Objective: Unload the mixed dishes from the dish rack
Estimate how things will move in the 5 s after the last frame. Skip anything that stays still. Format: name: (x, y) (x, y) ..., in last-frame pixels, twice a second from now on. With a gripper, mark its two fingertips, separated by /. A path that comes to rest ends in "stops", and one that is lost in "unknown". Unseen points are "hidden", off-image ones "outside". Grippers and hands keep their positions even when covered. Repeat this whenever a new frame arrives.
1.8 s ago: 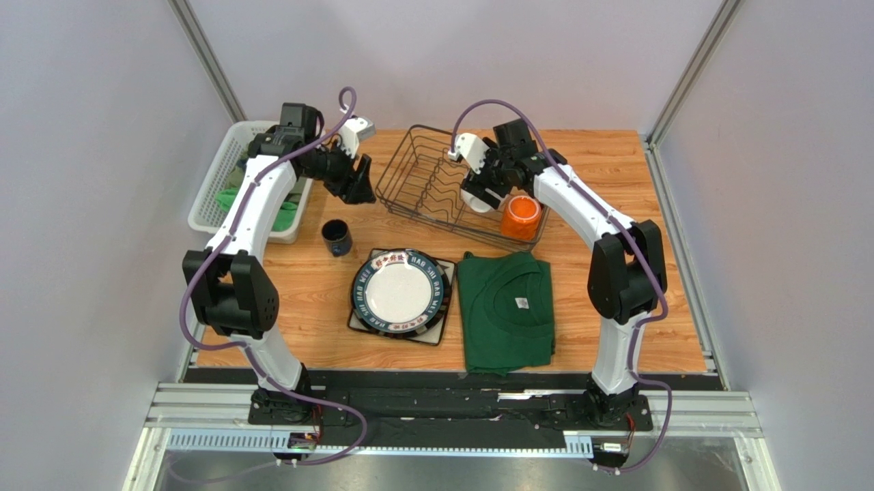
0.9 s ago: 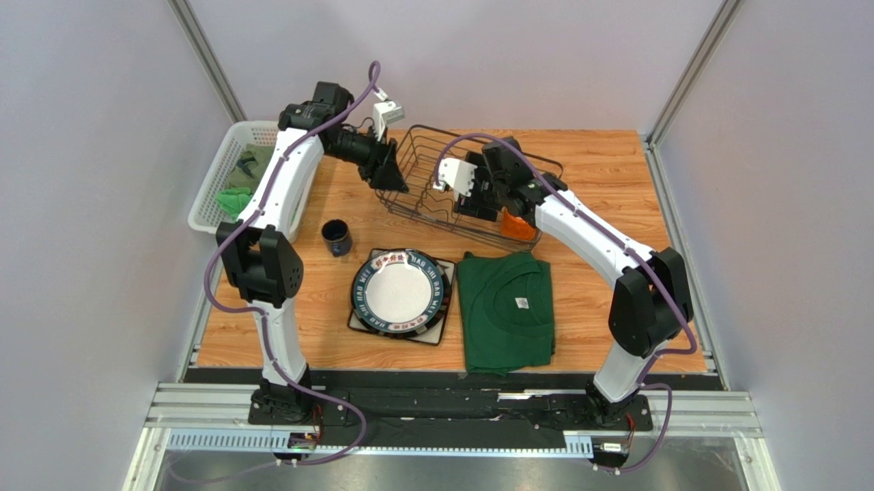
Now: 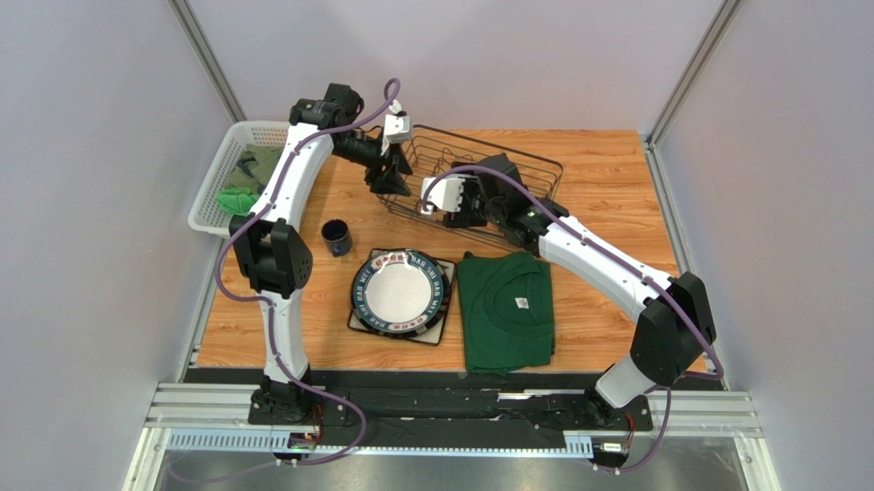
white bowl: hidden (436, 200) (435, 211) (437, 223) (435, 234) (427, 243) (423, 248) stops
robot's left gripper: (414, 174)/(413, 194) (422, 157)/(418, 181) (418, 182)/(412, 204) (406, 177)/(401, 200) (398, 209)/(392, 232) (401, 219)/(394, 243) (404, 231)/(396, 255) (407, 246)/(400, 267) (411, 259)/(405, 273) (410, 282)/(410, 282) (411, 278)/(411, 278)
robot's right gripper: (464, 204)/(470, 172) (444, 219)/(446, 187) (439, 229)/(440, 197) (449, 241)/(450, 210) (444, 252)/(444, 222) (435, 262)/(433, 233) (431, 267)/(428, 238) (429, 268)/(426, 240) (427, 272)/(423, 243) (428, 273)/(420, 246) (429, 271)/(422, 238)

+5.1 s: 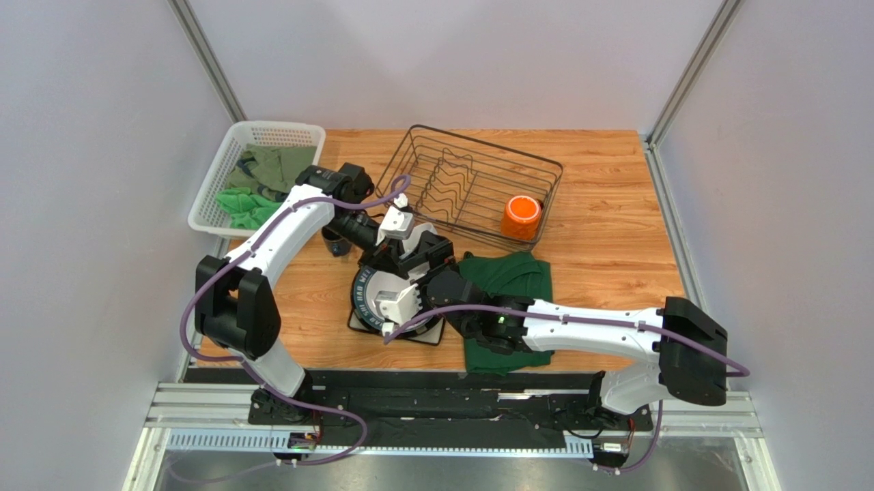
white bowl: (418, 243) (405, 231) (371, 233) (312, 268) (277, 280) (273, 277) (273, 278) stops
robot's left gripper: (411, 275)/(410, 276) (403, 262)/(403, 263) (369, 250)/(369, 251) (320, 296)/(321, 297) (294, 309)/(294, 309) (290, 292)/(291, 292) (293, 294)/(294, 295) (294, 294)/(294, 294) (294, 296)/(296, 298) (297, 306)/(303, 311) (292, 307)/(299, 313)
robot's right gripper: (429, 269)/(423, 235) (432, 258)/(432, 222) (463, 237)/(476, 199) (469, 242)/(486, 204) (481, 234)/(506, 201) (481, 236)/(507, 204) (482, 240)/(507, 208) stops

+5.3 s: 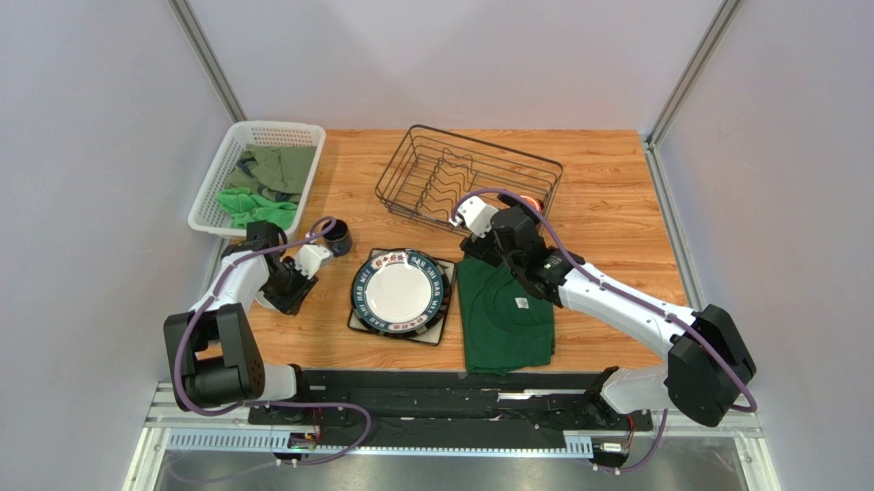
robot's right gripper: (490, 239)/(516, 208) (495, 238)/(521, 207) (508, 219)/(538, 192) (511, 211)/(543, 188) (511, 216)/(542, 196) (510, 217)/(540, 200) (509, 216)/(538, 199) (510, 218)/(538, 201) (513, 226)/(542, 210) (507, 225)/(536, 211) (504, 221)/(535, 211)

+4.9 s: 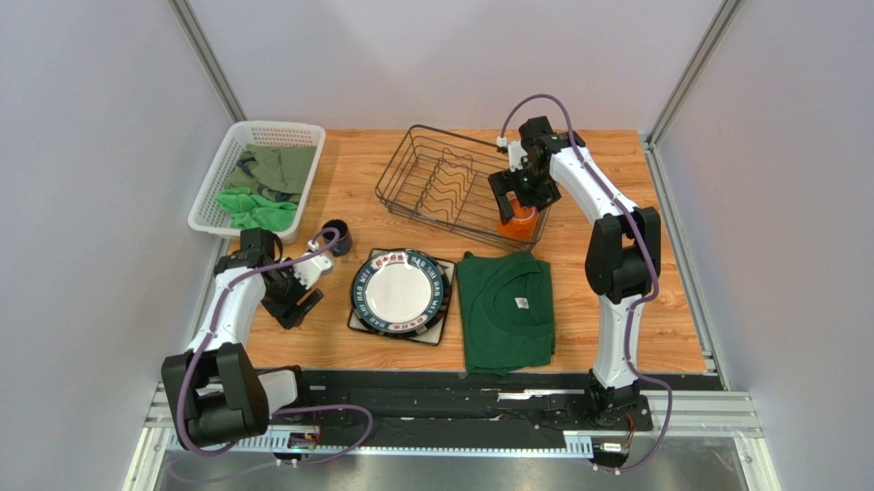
orange mug: (518, 217) (518, 217) (518, 217) (516, 214) (506, 190) (480, 190) (459, 197) (439, 218) (432, 229) (429, 236) (427, 240)
robot's left gripper: (283, 304)/(300, 323) (283, 303)/(300, 323) (283, 304)/(300, 324) (282, 283)/(301, 303) (299, 268)/(320, 291) (328, 235)/(346, 254) (355, 206)/(371, 230) (375, 195)/(394, 221) (391, 203)/(408, 232) (414, 219)/(420, 232) (416, 224)/(419, 228)
robot's right gripper: (504, 222)/(535, 212) (503, 220)/(534, 211) (503, 219)/(533, 210) (502, 216)/(532, 207) (494, 188)/(524, 178) (476, 177)/(498, 171) (461, 194)/(471, 192) (442, 220)/(444, 214) (440, 227)/(440, 220) (435, 237)/(434, 228) (435, 242)/(434, 233)

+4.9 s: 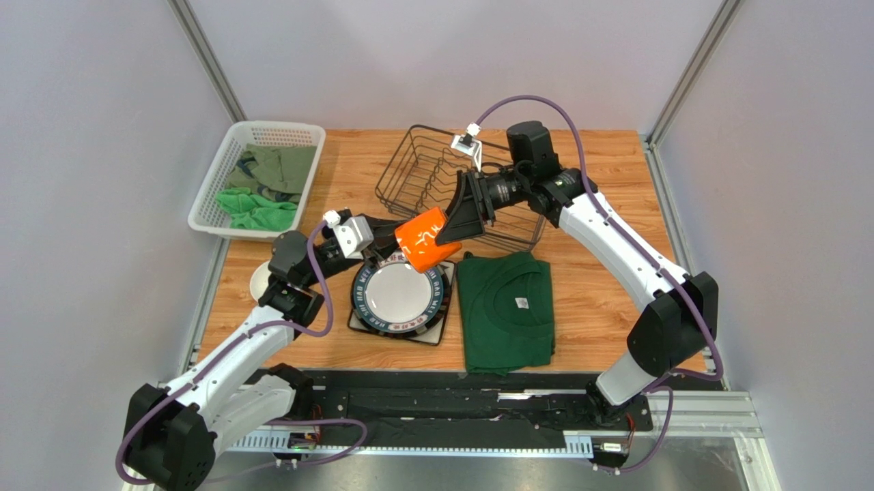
orange mug: (427, 240) (427, 242) (426, 243) (398, 247) (364, 257) (328, 274) (325, 275) (328, 290) stops
robot's left gripper: (416, 223)/(419, 228) (416, 224)/(417, 228) (413, 224)/(415, 227) (405, 230)/(407, 233) (357, 233)/(358, 235) (328, 253)/(329, 255) (325, 258)/(325, 259) (329, 271)/(329, 273) stops
robot's right gripper: (435, 241)/(434, 233) (435, 245)/(434, 236) (443, 239)/(439, 231) (457, 221)/(453, 216) (460, 218)/(457, 211) (462, 223)/(460, 215) (461, 224)/(461, 215) stops

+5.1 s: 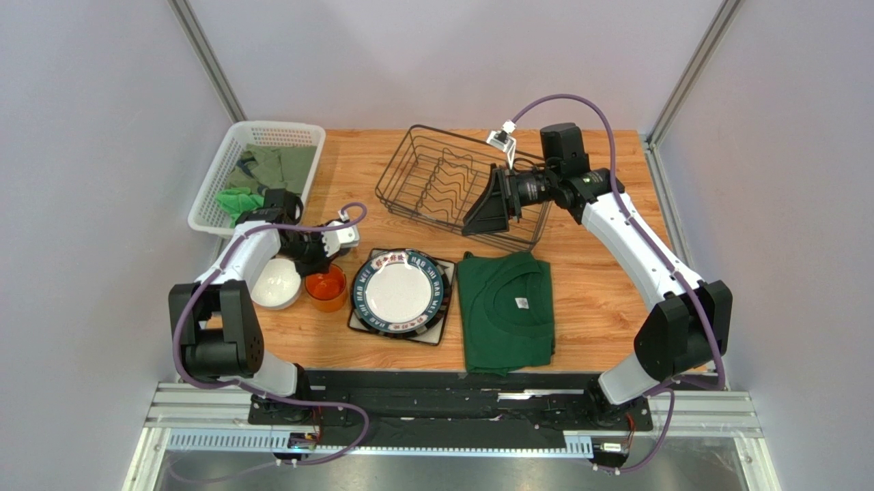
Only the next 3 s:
robot's left gripper: (328, 270)/(328, 271) (327, 269)/(328, 273) (325, 264)/(329, 275) (316, 234)/(330, 259) (301, 195)/(330, 215) (286, 158)/(322, 171) (283, 150)/(320, 161)
robot's right gripper: (462, 231)/(463, 221) (463, 231)/(465, 219) (465, 233)/(466, 219) (466, 222)/(483, 207) (500, 186)/(536, 169) (539, 158)/(585, 149) (539, 158)/(586, 149)

